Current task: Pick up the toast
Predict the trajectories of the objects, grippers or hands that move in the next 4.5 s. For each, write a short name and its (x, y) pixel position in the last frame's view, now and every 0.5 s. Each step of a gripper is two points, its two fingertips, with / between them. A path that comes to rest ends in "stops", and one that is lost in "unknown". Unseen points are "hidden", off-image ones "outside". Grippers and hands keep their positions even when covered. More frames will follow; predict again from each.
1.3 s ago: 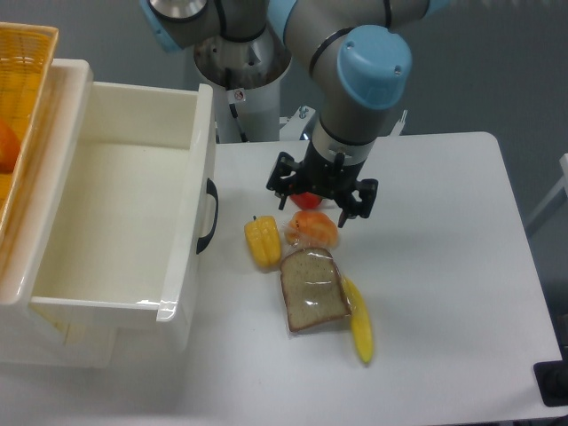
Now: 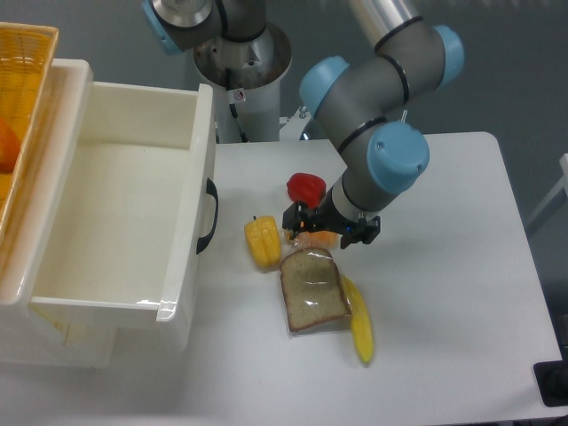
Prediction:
toast slice in clear wrap: (313, 290) (313, 290) (313, 290) (313, 290) (313, 290) (311, 291) (316, 289) (321, 288) (314, 278) (306, 271)
gripper: (339, 244)/(292, 235) (350, 251)/(306, 247) (356, 260)/(313, 259) (352, 262)/(310, 260) (345, 264)/(303, 263) (331, 263)/(303, 262) (326, 262)/(308, 261) (331, 258)/(318, 258) (322, 244)/(307, 242) (316, 231)/(302, 228)

